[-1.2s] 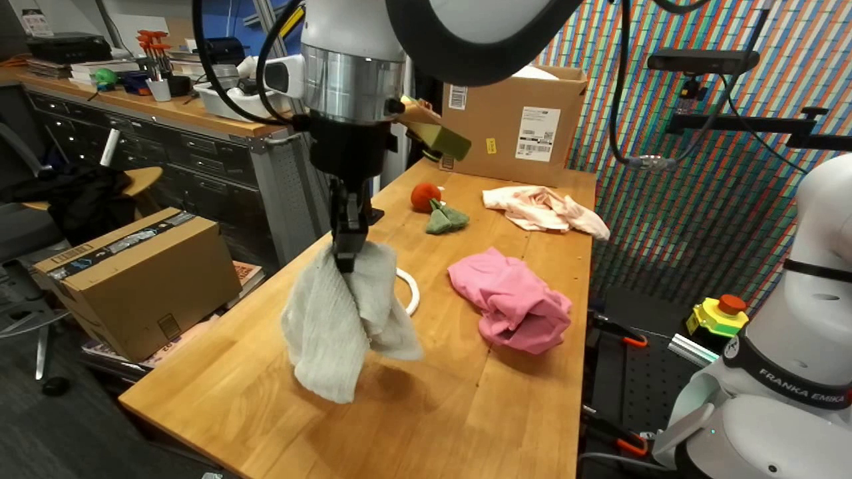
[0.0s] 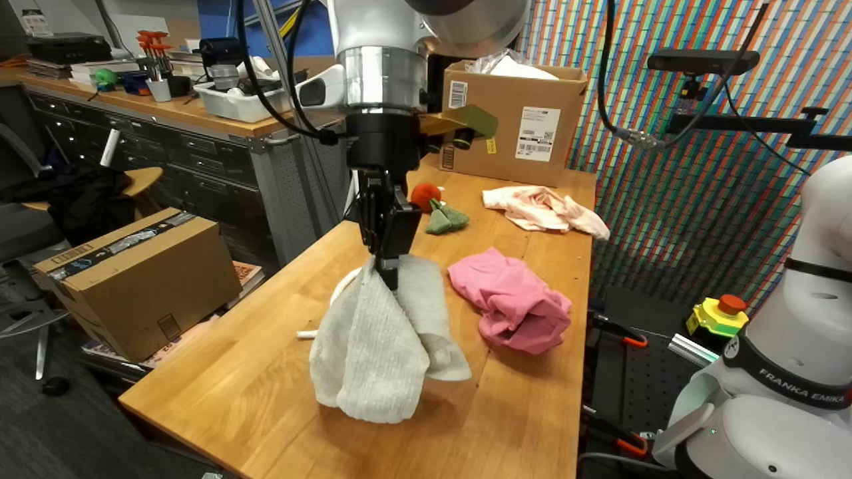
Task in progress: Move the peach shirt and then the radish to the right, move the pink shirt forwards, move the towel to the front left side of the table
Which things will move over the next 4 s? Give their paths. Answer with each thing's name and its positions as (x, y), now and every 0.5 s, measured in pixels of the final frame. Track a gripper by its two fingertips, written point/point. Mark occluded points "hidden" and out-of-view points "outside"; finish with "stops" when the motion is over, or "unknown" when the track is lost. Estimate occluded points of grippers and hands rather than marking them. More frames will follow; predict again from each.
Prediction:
off-white towel: (385, 341) (398, 345) (432, 377) (460, 406) (457, 421) (438, 439) (428, 453) stops
gripper: (385, 285)/(388, 288) (395, 278)/(400, 281) (426, 308)/(431, 310) (456, 349)/(463, 351) (449, 378)/(456, 381) (445, 386)/(451, 389) (428, 372)/(463, 386) (409, 329)/(451, 356) (399, 242)/(421, 276)

